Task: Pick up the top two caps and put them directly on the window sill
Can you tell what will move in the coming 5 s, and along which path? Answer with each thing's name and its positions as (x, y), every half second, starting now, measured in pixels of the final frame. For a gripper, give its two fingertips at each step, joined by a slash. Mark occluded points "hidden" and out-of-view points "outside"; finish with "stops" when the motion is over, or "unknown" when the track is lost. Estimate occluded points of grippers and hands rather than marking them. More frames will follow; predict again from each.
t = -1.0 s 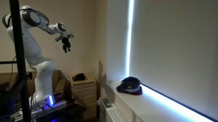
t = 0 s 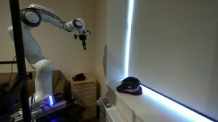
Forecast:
gripper: (86, 49)/(85, 50) (93, 53)/(94, 54) (102, 58)/(104, 58) (106, 60)/(107, 60) (117, 69)/(119, 68) (119, 70)/(121, 69) (121, 78)/(121, 77) (125, 82)/(126, 80) (126, 85)/(127, 83) (127, 87)/(128, 85) (130, 85)/(130, 85)

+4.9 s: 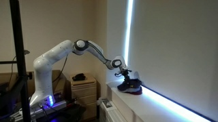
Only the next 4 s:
navy cap with yellow logo: (130, 84) (132, 81) (130, 79) (127, 75) (116, 74) (112, 80) (114, 82) (118, 81) (118, 82)
gray cap: (130, 87) (132, 85) (131, 82) (128, 78) (117, 77) (113, 83) (114, 84) (118, 83) (118, 84)
gripper: (129, 85)/(130, 85) (132, 81)/(132, 81) (131, 79)/(131, 78) (128, 74)/(128, 74) (118, 74)/(118, 74) (114, 81)/(114, 81) (115, 82)/(115, 82) (119, 82)/(119, 81) (119, 83)/(119, 82)

